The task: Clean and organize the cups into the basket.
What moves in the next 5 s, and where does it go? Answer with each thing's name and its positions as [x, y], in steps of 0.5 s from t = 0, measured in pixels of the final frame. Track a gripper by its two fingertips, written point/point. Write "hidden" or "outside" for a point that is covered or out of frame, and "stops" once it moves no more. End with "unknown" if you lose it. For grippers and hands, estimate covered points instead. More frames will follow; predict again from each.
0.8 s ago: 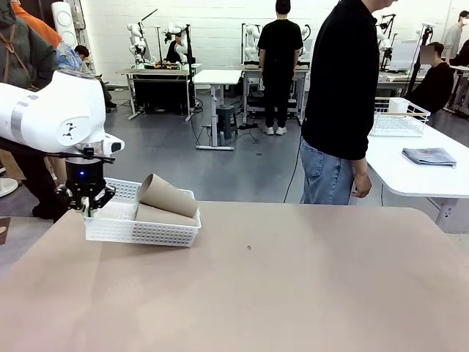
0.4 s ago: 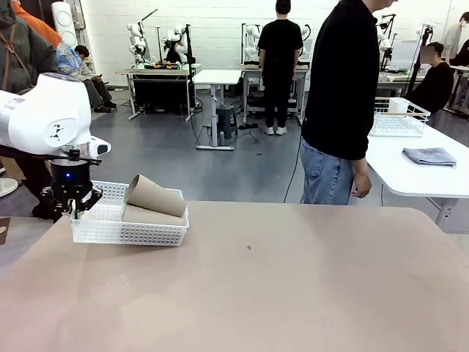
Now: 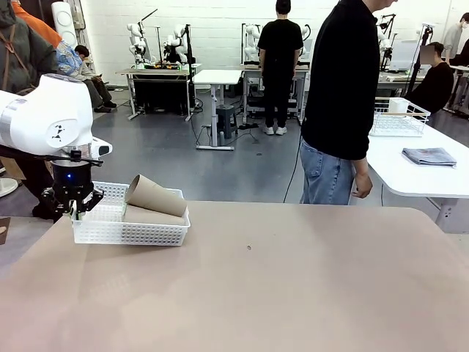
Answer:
white plastic basket: [131, 216] [120, 217] [100, 216] [105, 219] stops
beige cup: [155, 197] [147, 199] [126, 198] stops
beige cup: [152, 222] [142, 224] [117, 223] [122, 224] stops
robot's left gripper: [77, 223]/[74, 223] [68, 223]/[65, 223] [46, 219]/[44, 218] [56, 227]/[47, 226] [62, 226]/[42, 223] [67, 221]/[37, 217] [62, 189]/[24, 187] [23, 185]/outside [21, 191]/outside [22, 191]/outside [2, 170]/outside

